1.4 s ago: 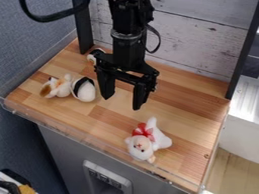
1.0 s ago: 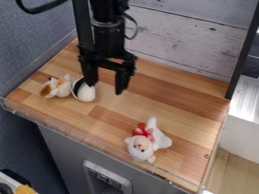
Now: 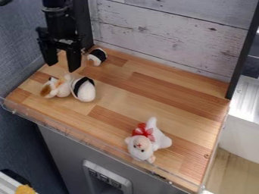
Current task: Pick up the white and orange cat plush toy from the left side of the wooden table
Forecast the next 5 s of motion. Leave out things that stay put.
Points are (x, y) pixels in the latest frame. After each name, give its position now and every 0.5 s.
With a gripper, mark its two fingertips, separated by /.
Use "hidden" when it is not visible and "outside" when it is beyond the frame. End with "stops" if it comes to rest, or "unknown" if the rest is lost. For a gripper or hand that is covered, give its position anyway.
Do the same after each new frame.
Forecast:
white and orange cat plush toy: (57, 87) (54, 88) (47, 93) (40, 93) (32, 94) (23, 79) (14, 55) (11, 34) (31, 24) (48, 25) (60, 41)
black robot gripper: (51, 65)/(72, 71) (48, 77)/(69, 82) (46, 88)/(66, 94) (46, 88)/(57, 92) (43, 89)/(49, 92) (35, 76)/(41, 79) (26, 54)/(33, 57) (24, 35)/(31, 37) (45, 26)/(52, 28) (61, 27)/(68, 29) (73, 41)/(79, 44)

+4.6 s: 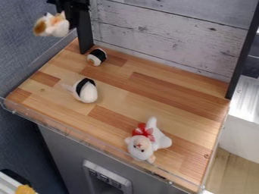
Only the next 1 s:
white and orange cat plush toy: (52, 26) (62, 45) (68, 62)
black robot gripper: (65, 27)/(71, 29) (75, 45)/(81, 47) (78, 59)/(85, 61)

